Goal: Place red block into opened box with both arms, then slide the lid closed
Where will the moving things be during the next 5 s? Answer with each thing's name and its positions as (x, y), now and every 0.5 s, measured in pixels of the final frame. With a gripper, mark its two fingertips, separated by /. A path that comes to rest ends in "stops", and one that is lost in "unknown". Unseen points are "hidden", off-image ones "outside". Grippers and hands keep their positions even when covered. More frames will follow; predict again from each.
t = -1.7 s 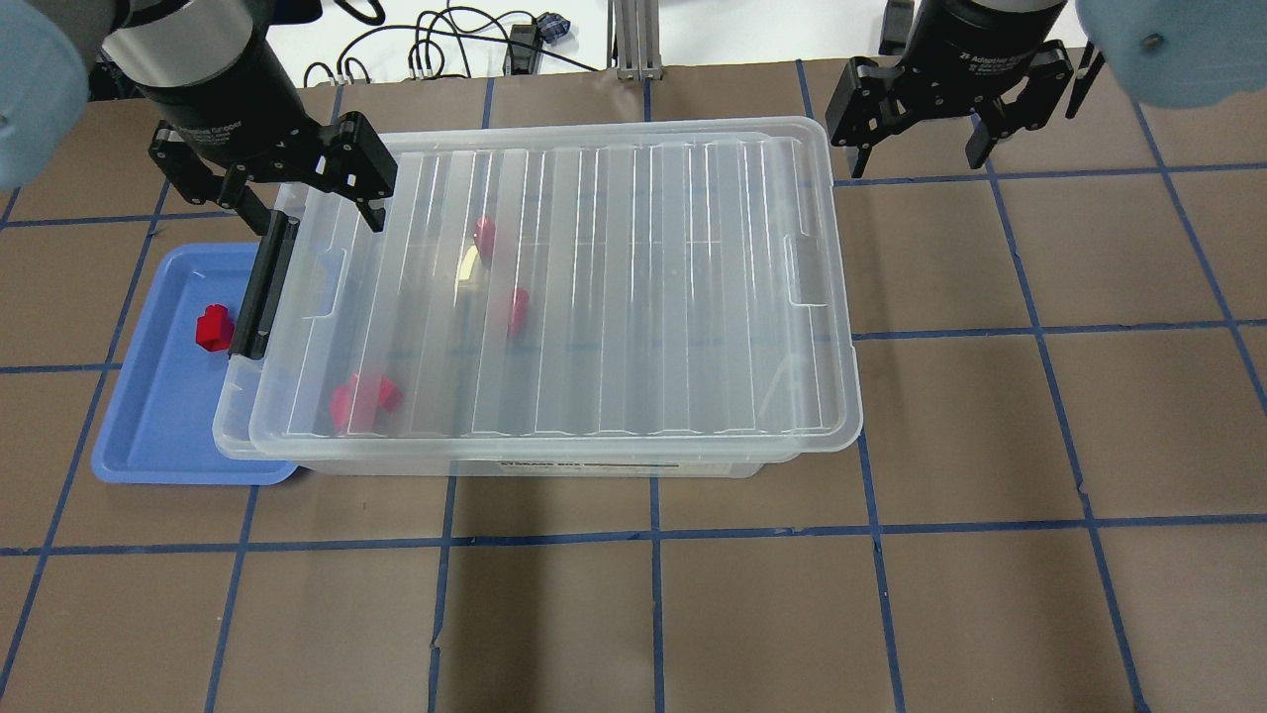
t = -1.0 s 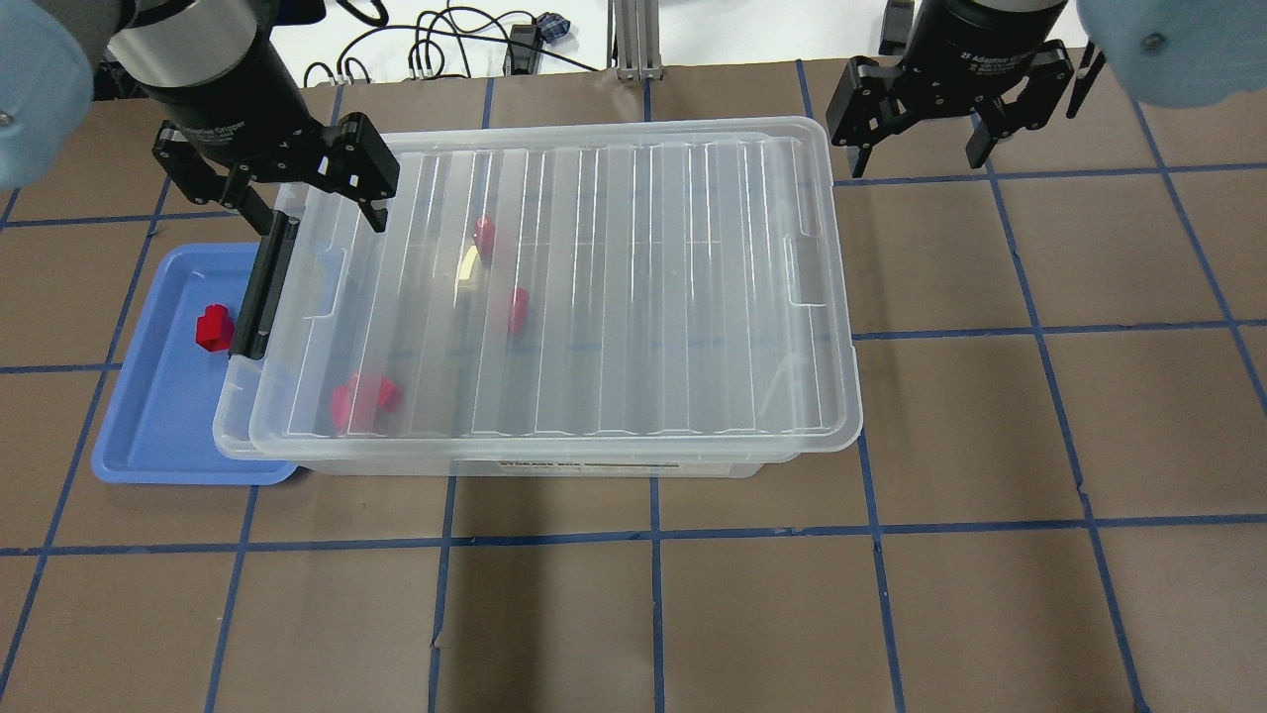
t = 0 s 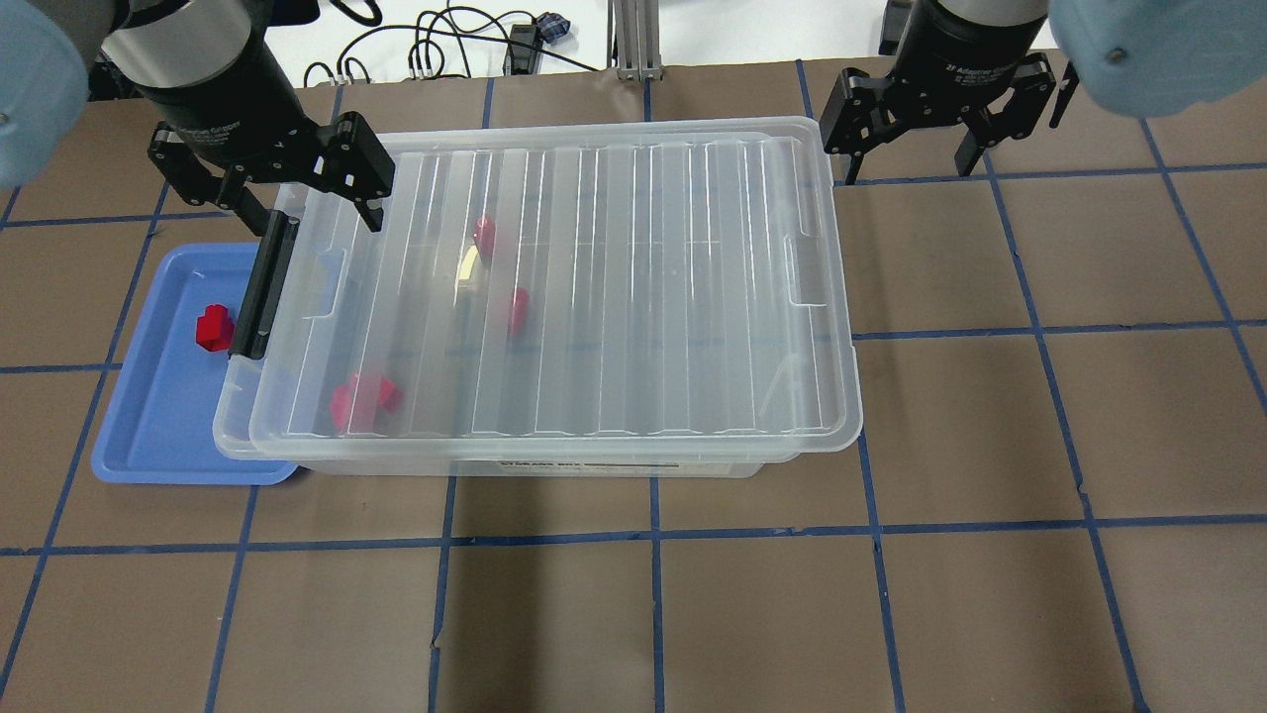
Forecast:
clear plastic lid: (564, 287) (576, 286) (588, 286) (629, 284) (698, 281) (750, 278) (782, 277) stops
red block: (214, 329) (214, 329) (214, 329) (214, 329) (214, 329) (214, 329) (214, 329) (214, 329) (214, 329) (216, 324) (196, 297)
robot's left gripper: (270, 228)/(375, 223) (270, 228)/(375, 223) (271, 228)/(376, 223) (264, 221)/(370, 217) (233, 221)/(335, 214) (133, 250)/(221, 244) (127, 309)/(198, 301) (146, 338)/(210, 325) (173, 342)/(232, 325) (209, 334)/(244, 324) (187, 302)/(211, 297)
robot's right gripper: (851, 176)/(955, 169) (818, 235)/(904, 229) (827, 247)/(911, 238) (884, 242)/(969, 225) (947, 231)/(1034, 210) (1021, 227)/(1109, 203) (1040, 223)/(1130, 200) (994, 168)/(1090, 146) (880, 137)/(988, 139) (855, 187)/(964, 187) (849, 200)/(957, 197)

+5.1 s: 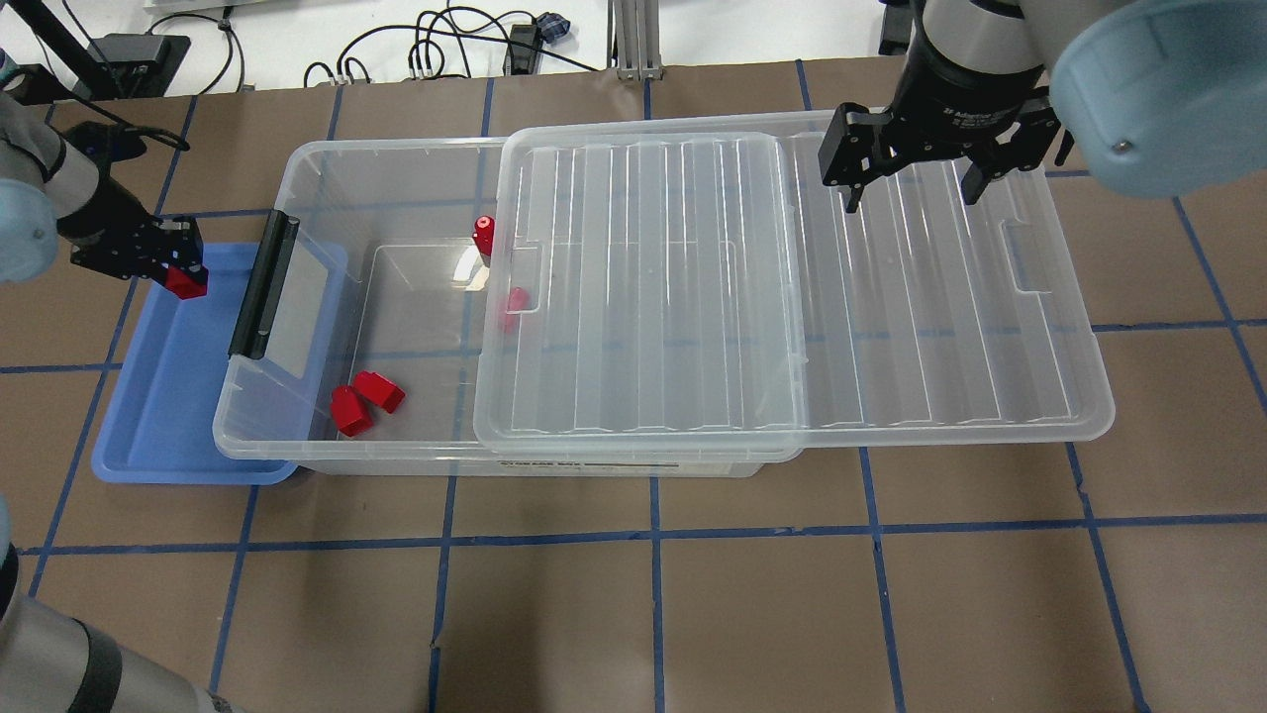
clear plastic lid: (782, 277) (782, 277) (782, 277) (782, 277) (782, 277) (782, 277) (782, 277) (782, 277) (782, 277) (778, 277) (738, 279)
red block: (186, 277) (231, 226) (351, 240) (392, 287) (402, 326) stops
robot's left gripper: (178, 286)/(203, 280) (214, 229)/(243, 227) (347, 244)/(376, 244) (393, 289)/(419, 289) (391, 329)/(416, 328) (368, 294)/(422, 291) (351, 229)/(431, 227) (295, 199)/(394, 198) (266, 197)/(371, 197) (280, 182)/(381, 182) (284, 193)/(384, 192)
robot's right gripper: (853, 201)/(961, 195) (854, 177)/(962, 168) (854, 162)/(961, 153) (853, 163)/(960, 154) (862, 164)/(970, 154) (951, 148)/(1062, 137) (1147, 138)/(1256, 116) (1235, 206)/outside (1171, 283)/(1265, 275) (1099, 286)/(1189, 288) (1028, 279)/(1115, 281)

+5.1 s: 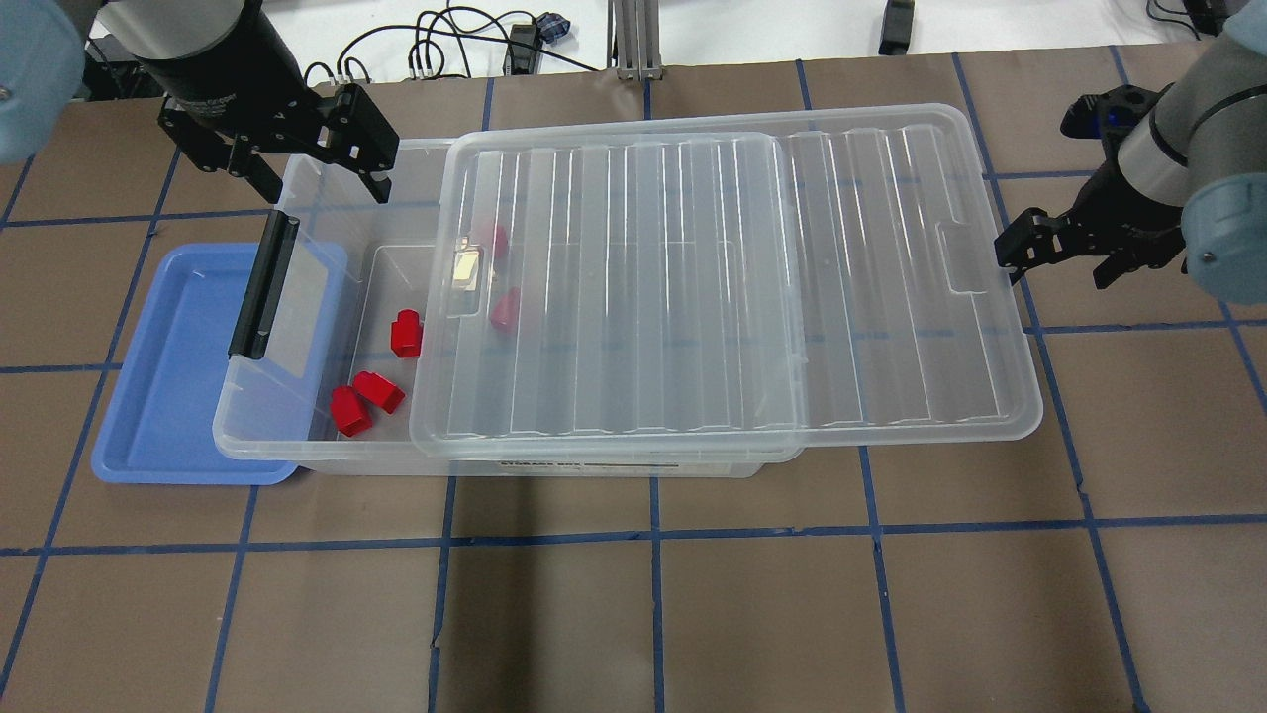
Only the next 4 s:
clear plastic lid: (719, 279) (624, 283) (564, 285) stops
robot's left gripper: (283, 195)/(382, 193) (283, 199)/(381, 197) (284, 199)/(383, 196) (280, 194)/(379, 192) (257, 195)/(359, 196) (263, 213)/(365, 208) (276, 218)/(376, 210) stops
robot's right gripper: (1008, 278)/(1095, 280) (910, 271)/(996, 278) (848, 262)/(934, 269) (868, 216)/(965, 220) (858, 169)/(967, 169) stops

